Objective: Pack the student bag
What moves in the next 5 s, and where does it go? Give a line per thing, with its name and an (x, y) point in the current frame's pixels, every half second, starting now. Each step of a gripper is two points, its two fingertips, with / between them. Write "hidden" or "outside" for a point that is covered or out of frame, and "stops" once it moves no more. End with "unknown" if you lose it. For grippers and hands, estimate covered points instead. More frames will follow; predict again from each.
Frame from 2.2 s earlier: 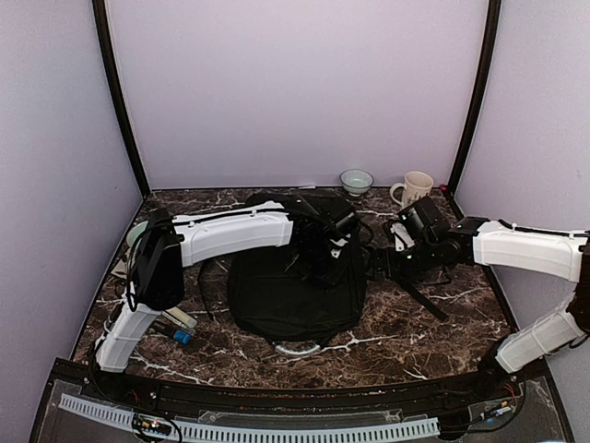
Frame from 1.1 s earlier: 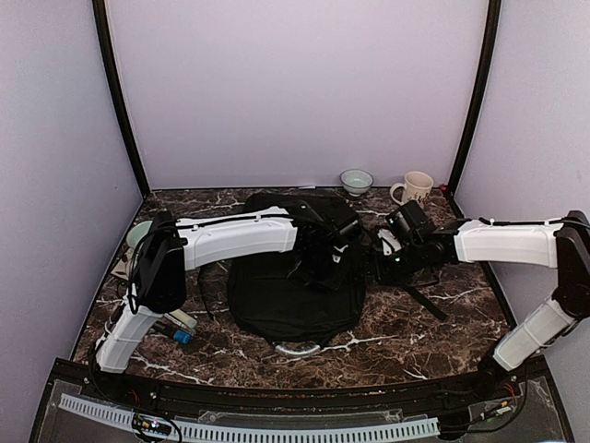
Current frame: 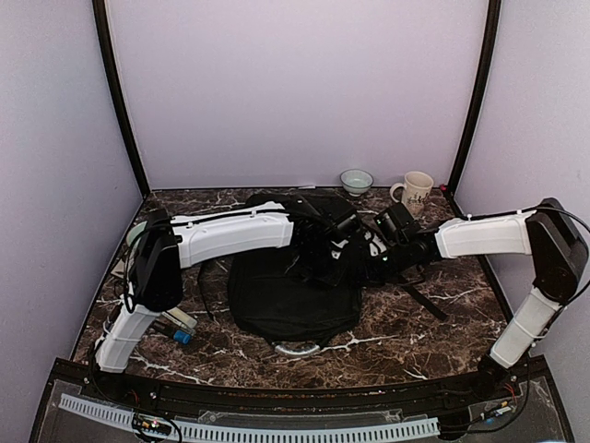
robot's left gripper: (330, 287)/(330, 287) (305, 280)/(305, 280) (285, 281)/(285, 281) (266, 284)/(266, 284) (253, 285)/(253, 285) (251, 287)/(251, 287) (208, 277)/(243, 281) (156, 307)/(190, 295) (157, 319)/(173, 298) (164, 313)/(175, 297) (169, 310)/(179, 298)
robot's right gripper: (353, 283)/(353, 283) (353, 279)/(353, 279) (355, 277)/(355, 277) (357, 278)/(357, 278) (358, 278)/(358, 278) (358, 277)/(358, 277) (358, 271)/(371, 272) (363, 261)/(383, 261) (367, 263)/(388, 263) (372, 267)/(392, 268) (373, 267)/(393, 268)

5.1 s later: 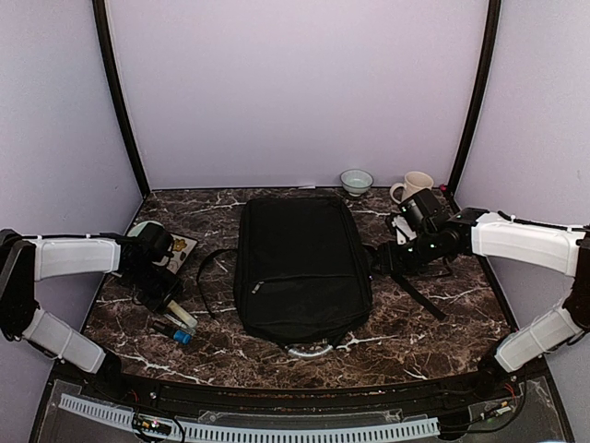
pale yellow highlighter: (180, 312) (184, 310) (212, 270) (268, 236) (306, 222) (310, 220) (317, 242) (328, 281) (324, 295) (323, 289) (321, 288)
robot's left gripper: (171, 310)/(179, 299) (177, 309)/(183, 303) (201, 273)/(207, 266) (254, 232)/(259, 224) (296, 216)/(301, 208) (301, 216)/(306, 208) (298, 221)/(309, 203) (235, 265)/(269, 256) (218, 310)/(247, 302) (244, 312)/(258, 304) (255, 306)/(257, 305)
robot's right gripper: (373, 268)/(393, 269) (372, 267)/(392, 268) (370, 250)/(390, 252) (338, 223)/(354, 231) (318, 228)/(337, 235) (313, 228)/(322, 231) (315, 228)/(318, 229) (341, 292)/(343, 293) (335, 299)/(338, 301) (333, 292)/(336, 295) (330, 294)/(333, 297)

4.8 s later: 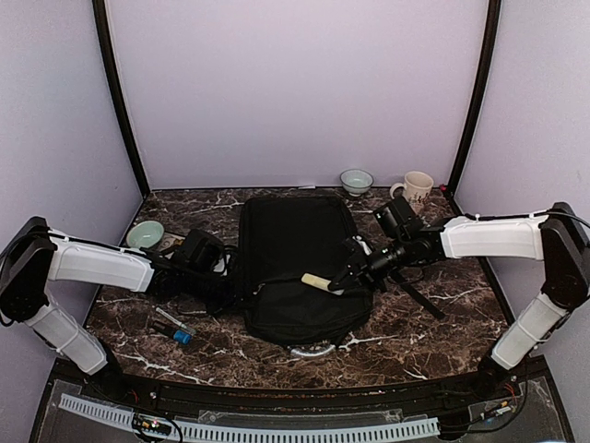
black backpack: (304, 270) (305, 269) (309, 264) (315, 252) (315, 250) (313, 251) (313, 257) (311, 261) stops
pale yellow highlighter: (322, 284) (319, 296) (323, 266) (329, 242) (330, 231) (329, 231) (328, 243) (327, 253) (326, 258) stops
robot's left gripper: (255, 306)/(256, 306) (258, 304)/(259, 303) (265, 296)/(266, 295) (279, 270)/(280, 270) (283, 267)/(284, 266) (283, 272)/(284, 271) (279, 281)/(281, 280) (259, 291)/(275, 288) (212, 282)/(247, 276) (166, 320)/(196, 309) (155, 334)/(170, 318)
robot's right gripper: (331, 289)/(334, 292) (330, 298)/(333, 302) (332, 267)/(334, 271) (339, 246)/(341, 250) (339, 231)/(344, 234) (333, 226)/(347, 231) (341, 227)/(352, 230) (342, 237)/(353, 239) (346, 240)/(356, 241) (347, 241)/(358, 242) (350, 245)/(360, 245)

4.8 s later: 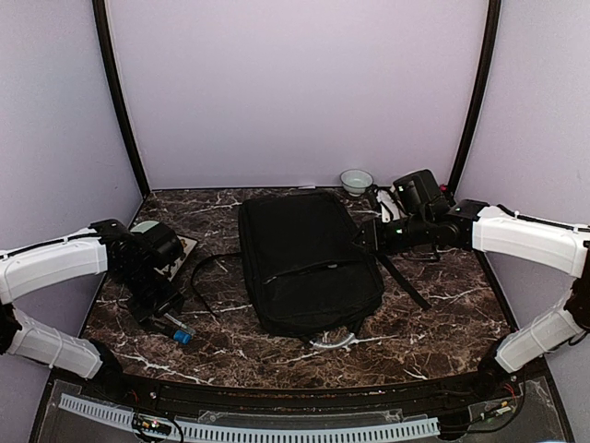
black marker with blue cap: (171, 331) (171, 332) (171, 333) (170, 322) (198, 274) (230, 241) (248, 226) (265, 212) (276, 217) (307, 238) (341, 266)
robot's left gripper: (158, 330)/(178, 313) (157, 336)/(168, 322) (160, 336)/(170, 325) (164, 333)/(169, 326) (185, 264)/(190, 255) (239, 236)/(244, 227) (256, 219)/(260, 210) (258, 216)/(262, 206) (253, 226)/(266, 198) (236, 227)/(260, 200) (234, 265)/(260, 258)
robot's right gripper: (349, 244)/(360, 244) (350, 245)/(361, 245) (350, 245)/(361, 246) (351, 247)/(362, 248) (335, 232)/(347, 234) (300, 226)/(314, 227) (277, 226)/(291, 227) (273, 223)/(276, 223) (274, 224)/(277, 225) (315, 238)/(319, 238) (357, 290)/(360, 290)

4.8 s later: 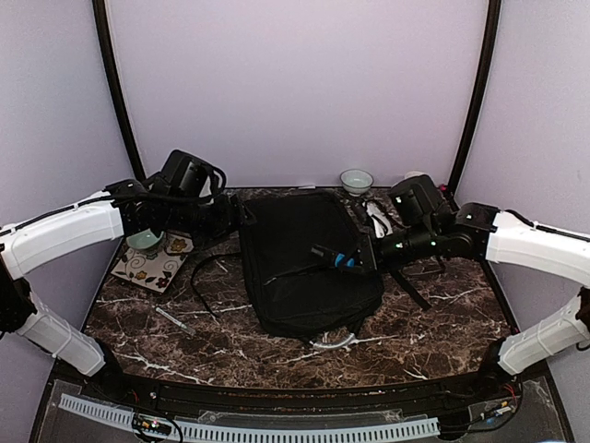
black backpack: (309, 264) (309, 264) (309, 264) (309, 264) (309, 264) (309, 264) (311, 261) (315, 257) stops
black marker with blue cap: (333, 257) (350, 277) (339, 276) (335, 279) (333, 286) (336, 277) (335, 260) (328, 246) (319, 240) (311, 242) (308, 250)
robot's left gripper: (230, 237)/(256, 221) (239, 283)/(264, 279) (252, 306)/(269, 301) (262, 311)/(273, 306) (267, 309)/(270, 308) (268, 309)/(270, 309) (275, 307)/(276, 307) (286, 296)/(287, 296) (289, 291)/(290, 291) (292, 284)/(293, 283) (283, 294)/(285, 294)
robot's right gripper: (341, 266)/(345, 266) (359, 285)/(362, 287) (346, 281)/(349, 282) (346, 281)/(348, 283) (347, 291)/(349, 293) (347, 280)/(349, 283) (346, 264)/(349, 267) (335, 248)/(338, 250) (327, 241)/(330, 242) (318, 234)/(332, 236) (333, 230)/(347, 230)

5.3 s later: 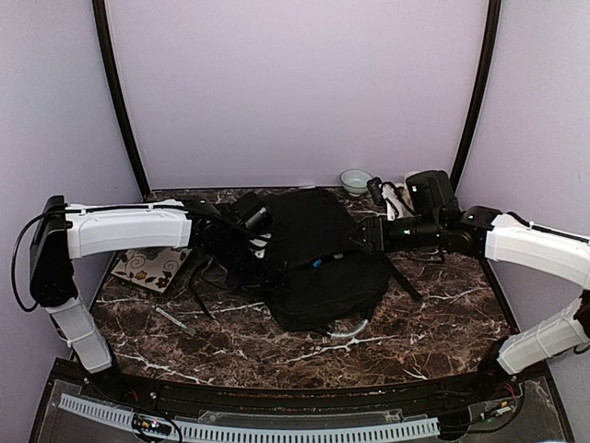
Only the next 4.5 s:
thin white pen: (175, 321) (175, 321) (175, 321) (175, 321) (174, 323) (178, 312) (197, 275) (238, 243) (258, 235) (260, 226)
robot's left gripper: (259, 296)/(289, 294) (187, 277)/(220, 266) (150, 301)/(171, 287) (153, 315)/(167, 304) (160, 319)/(169, 313) (164, 315)/(166, 313) (186, 260)/(188, 257) (229, 230)/(230, 227) (244, 223)/(245, 220) (244, 218)/(245, 215)
robot's right gripper: (345, 239)/(359, 239) (357, 236)/(372, 237) (355, 241)/(370, 242) (354, 241)/(369, 243) (351, 238)/(366, 240) (344, 239)/(359, 241) (305, 240)/(318, 237) (268, 247)/(280, 240) (261, 243)/(269, 239) (266, 232)/(269, 232)

